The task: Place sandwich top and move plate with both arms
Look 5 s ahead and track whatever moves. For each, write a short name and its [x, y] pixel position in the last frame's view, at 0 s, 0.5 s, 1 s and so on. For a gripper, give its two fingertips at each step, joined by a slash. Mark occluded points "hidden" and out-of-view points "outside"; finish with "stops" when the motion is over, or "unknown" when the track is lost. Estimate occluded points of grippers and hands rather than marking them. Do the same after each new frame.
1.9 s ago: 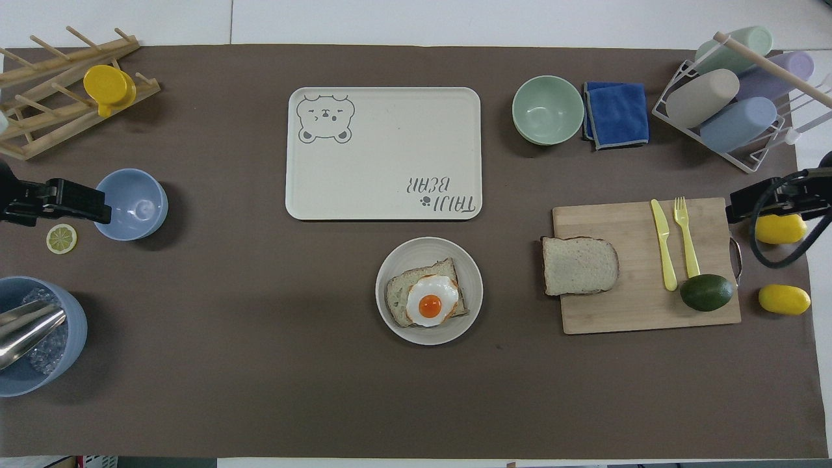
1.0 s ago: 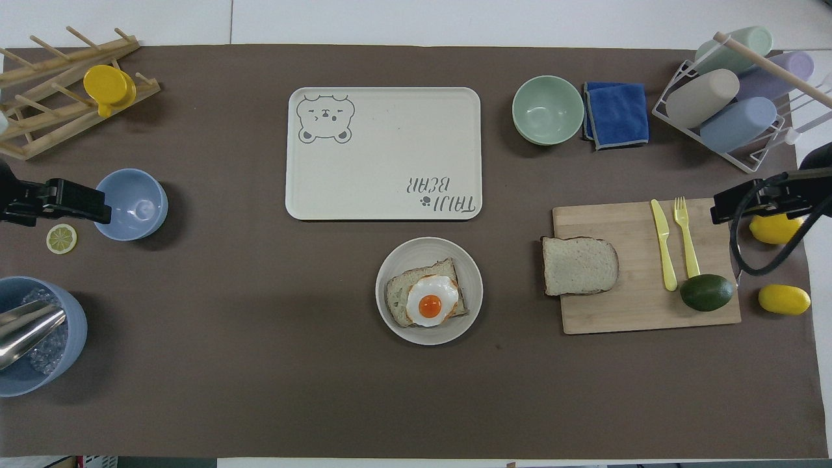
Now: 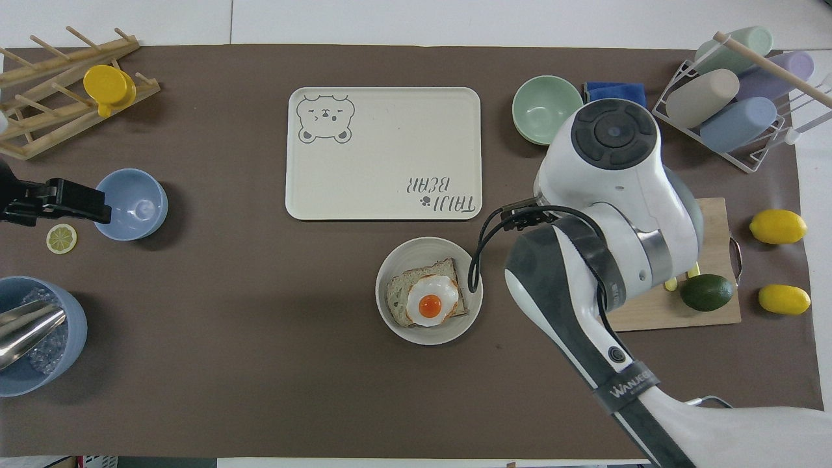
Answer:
plain bread slice: hidden [580, 265] [580, 265] [582, 264] [519, 257] [462, 266] [432, 271] hidden [426, 276] stops
robot's left gripper: [102, 213]/[31, 216] [102, 213]/[31, 216] [102, 213]/[31, 216] [102, 213]/[31, 216] [102, 213]/[31, 216] [102, 213]/[31, 216] [104, 213]/[33, 216] [102, 213]/[32, 216] [178, 239]/[112, 240] [312, 282]/[258, 285] [377, 293]/[333, 299]
robot's right gripper: [560, 232]/[511, 241] [571, 252]/[525, 265] [574, 260]/[533, 271] [565, 269]/[550, 273] [508, 260]/[504, 262] [426, 275]/[422, 277] [420, 284]/[411, 288] [432, 269]/[385, 282] [622, 189]/[561, 190] [759, 198]/[689, 191] [776, 219]/[712, 217]

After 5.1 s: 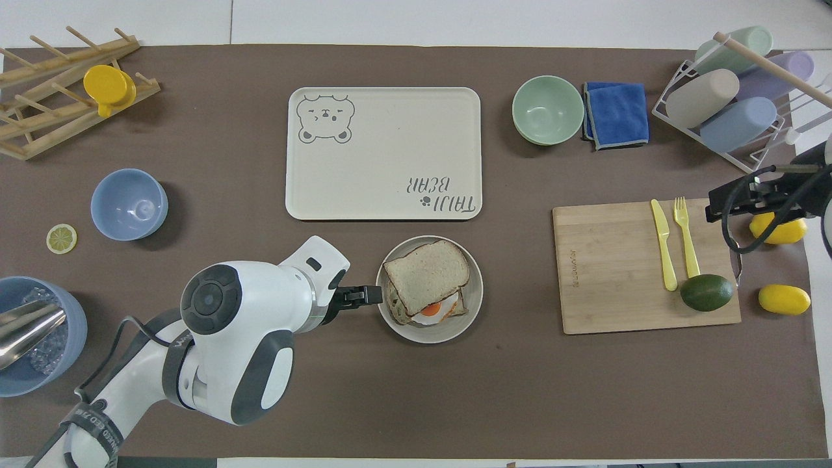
plain bread slice: [426, 276] [426, 276] [427, 276] [435, 282] [428, 263] [397, 201] [370, 141] [363, 116] [375, 131] stops
round white plate: [429, 290] [429, 290] [429, 290] [432, 294] [422, 275] [390, 215] [365, 156] [359, 131] [371, 148] stops
bread slice with egg topping: [425, 292] [425, 292] [426, 292] [429, 298] [419, 280] [388, 222] [363, 164] [358, 140] [369, 155] stops
fried egg: [432, 300] [432, 300] [434, 300] [435, 307] [424, 289] [394, 231] [368, 172] [362, 146] [373, 160] stops
robot's left gripper: [380, 293]/[337, 300] [392, 299]/[361, 304] [393, 301]/[372, 305] [386, 301]/[384, 301] [378, 292]/[376, 293] [327, 211]/[325, 212] [301, 148]/[299, 149] [320, 146]/[318, 146] [324, 149]/[312, 152] [261, 121]/[219, 135] [135, 131]/[79, 147]
robot's right gripper: [777, 221]/[712, 220] [773, 231]/[708, 231] [791, 234]/[725, 231] [791, 234]/[725, 231] [797, 232]/[731, 230] stops

